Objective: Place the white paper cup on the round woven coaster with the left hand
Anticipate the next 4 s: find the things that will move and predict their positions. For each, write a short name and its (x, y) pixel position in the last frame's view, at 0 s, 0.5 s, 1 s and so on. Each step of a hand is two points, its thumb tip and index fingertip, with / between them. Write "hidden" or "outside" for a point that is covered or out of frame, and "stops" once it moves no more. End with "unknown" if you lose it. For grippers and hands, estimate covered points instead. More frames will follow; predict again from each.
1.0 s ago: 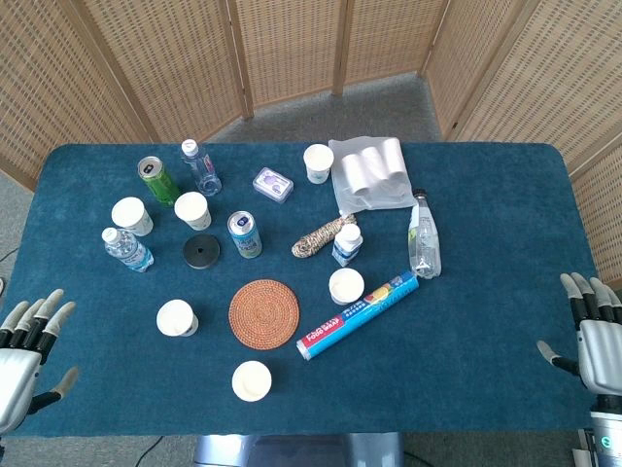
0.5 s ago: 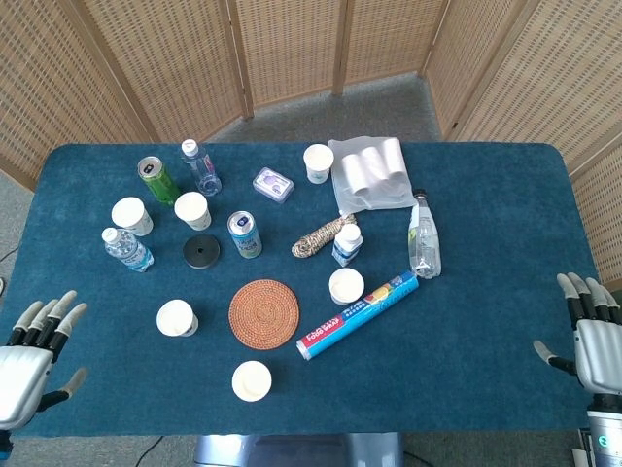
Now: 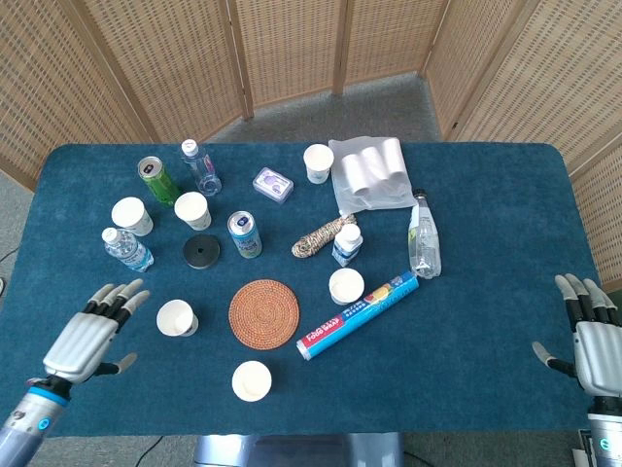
white paper cup: (178, 318) (178, 318) (178, 318) (179, 317) (209, 300) (254, 304) (262, 305) stops
left robot hand: (134, 356)/(148, 293) (155, 351)/(171, 293) (175, 344)/(190, 287) (180, 336)/(193, 280) (209, 319)/(220, 263) (253, 323)/(267, 269) (262, 323)/(276, 271) (255, 331)/(273, 274) (203, 330)/(223, 271)
right robot hand: (535, 344)/(558, 277) (539, 344)/(564, 276) (541, 342)/(568, 275) (541, 341)/(568, 275) (540, 341)/(567, 275) (545, 341)/(573, 273) (549, 340)/(579, 272) stops

